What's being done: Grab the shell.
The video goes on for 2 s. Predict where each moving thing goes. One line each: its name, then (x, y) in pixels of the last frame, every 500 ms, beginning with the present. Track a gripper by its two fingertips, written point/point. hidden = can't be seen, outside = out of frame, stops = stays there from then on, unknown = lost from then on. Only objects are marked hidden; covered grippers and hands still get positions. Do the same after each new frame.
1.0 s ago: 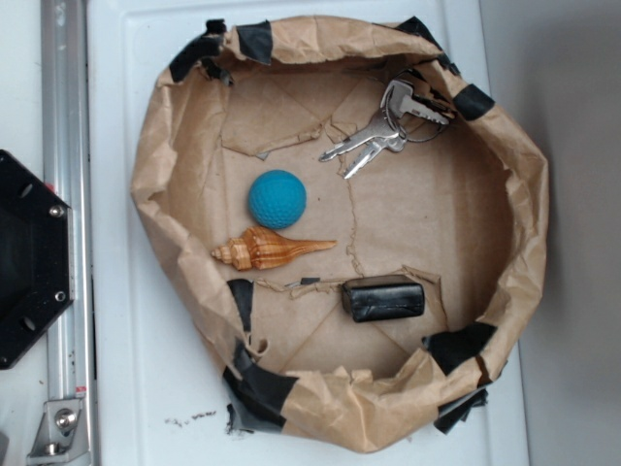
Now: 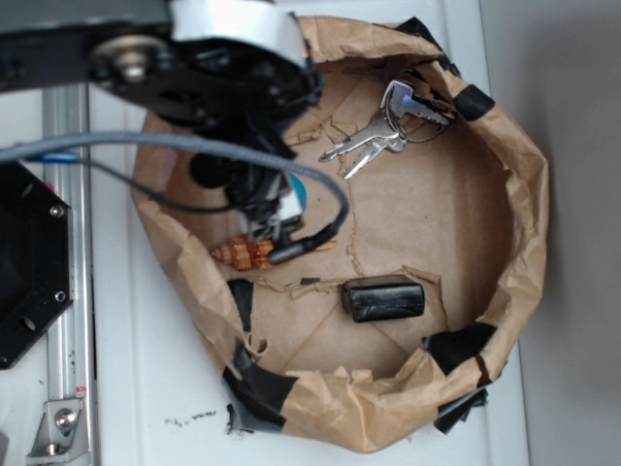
orange spiral seashell: (268, 249) (268, 249) (268, 249) (270, 248) (278, 242)
black robot gripper: (260, 221)/(254, 136) (293, 255)/(293, 163) (276, 295)/(283, 204) (280, 282)/(288, 214) (288, 260)/(293, 225)

